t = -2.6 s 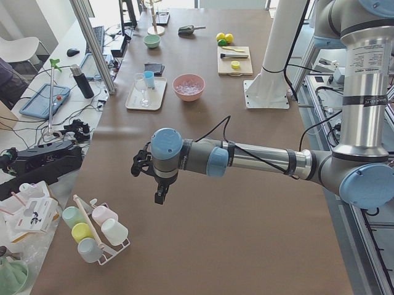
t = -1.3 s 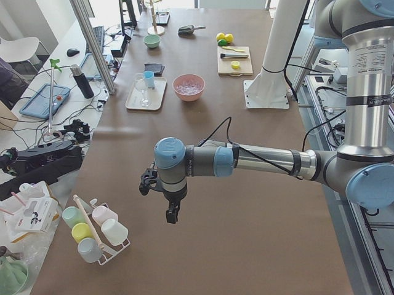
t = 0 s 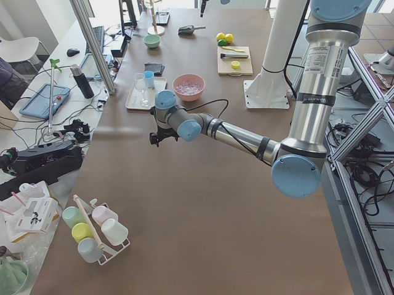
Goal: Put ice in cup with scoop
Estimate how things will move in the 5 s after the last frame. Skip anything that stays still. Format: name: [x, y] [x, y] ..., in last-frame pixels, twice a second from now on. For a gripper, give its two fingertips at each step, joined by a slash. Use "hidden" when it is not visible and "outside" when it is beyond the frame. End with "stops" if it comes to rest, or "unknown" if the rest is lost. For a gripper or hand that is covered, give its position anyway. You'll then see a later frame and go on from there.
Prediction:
metal scoop: [189, 29] [189, 29] [189, 29] [189, 29] [189, 29] [189, 29] [189, 29] [188, 28] [188, 31] [189, 34] [190, 38]
robot's left gripper: [158, 146]/[176, 141] [167, 135]/[183, 136] [169, 126]/[185, 128] [177, 114]/[192, 116] [181, 104]/[195, 106] [182, 104]/[197, 105] stops
robot's right gripper: [203, 22]/[204, 18] [204, 28]/[205, 24] [203, 32]/[204, 28] [203, 35]/[205, 30] [204, 36]/[205, 32] [205, 35]/[205, 34] [205, 35]/[205, 34] [204, 32]/[204, 31] [201, 28]/[199, 26] [200, 24]/[198, 22] [202, 29]/[199, 28]

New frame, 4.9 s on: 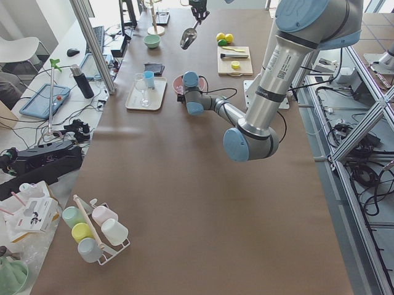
metal scoop: [190, 37] [192, 40] [193, 44] [195, 48] [193, 53] [191, 58] [190, 63] [189, 67] [189, 72] [188, 73] [188, 75]
robot's right gripper: [201, 28]/[199, 27] [205, 27]/[202, 26] [206, 31]/[203, 30] [205, 33]/[202, 32] [203, 35]/[200, 35] [200, 40]/[196, 39] [198, 45]/[195, 44] [199, 50]/[195, 49] [198, 56]/[195, 55] [196, 62]/[193, 61] [197, 63]/[194, 62]

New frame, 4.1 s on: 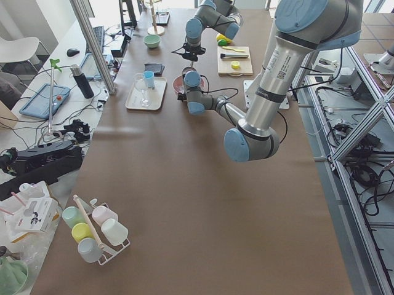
metal scoop: [189, 73] [188, 74] [187, 75] [187, 76] [186, 77] [185, 76] [184, 75] [182, 74] [175, 66] [168, 61] [164, 60]
robot's right gripper: [198, 57]/[195, 56] [196, 62]/[193, 62] [197, 64]/[194, 63] [196, 69]/[193, 68] [197, 73]/[195, 72] [198, 72]/[196, 71] [198, 72]/[195, 71] [198, 71]/[196, 71] [193, 65]/[190, 64] [185, 57]/[184, 56] [179, 56]/[178, 55]

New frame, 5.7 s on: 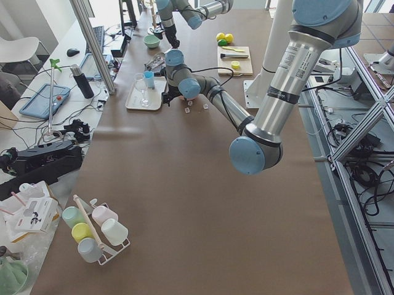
metal scoop: [158, 60] [157, 59] [156, 59] [156, 59] [156, 59] [156, 58] [156, 58] [162, 49] [172, 34] [179, 25] [180, 29]
robot's left gripper: [169, 106]/[184, 101] [159, 132]/[171, 121] [162, 173]/[170, 156] [168, 218]/[170, 195] [172, 226]/[173, 202] [170, 217]/[171, 193] [174, 238]/[173, 214] [165, 233]/[165, 210] [160, 218]/[161, 195] [171, 209]/[171, 187] [175, 208]/[175, 186]
robot's right gripper: [179, 55]/[177, 53] [176, 52]/[174, 51] [175, 51]/[173, 49] [175, 49]/[173, 48] [174, 49]/[173, 47] [174, 46]/[173, 45] [175, 45]/[173, 44] [181, 40]/[179, 39] [193, 28]/[192, 26] [200, 28]/[200, 26] [199, 36]/[199, 34]

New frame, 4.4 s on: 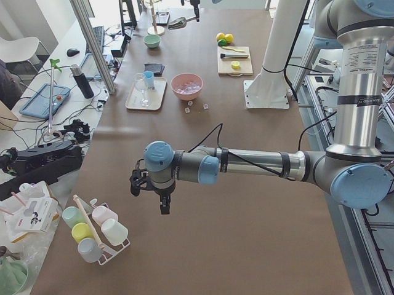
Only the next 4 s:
metal scoop: [179, 23] [180, 28] [182, 32] [184, 35] [186, 38] stops
robot's left gripper: [167, 210]/[168, 188] [174, 208]/[175, 186] [175, 206]/[176, 185] [174, 194]/[177, 174] [175, 186]/[179, 167] [177, 187]/[181, 169] [176, 188]/[180, 170] [171, 204]/[175, 184] [169, 210]/[174, 190]
robot's right gripper: [200, 26]/[199, 25] [199, 34]/[199, 33] [200, 39]/[200, 37] [202, 41]/[202, 40] [203, 41]/[203, 40] [202, 38]/[202, 33] [202, 24]/[202, 19] [206, 17]/[205, 13] [207, 15]/[206, 11]

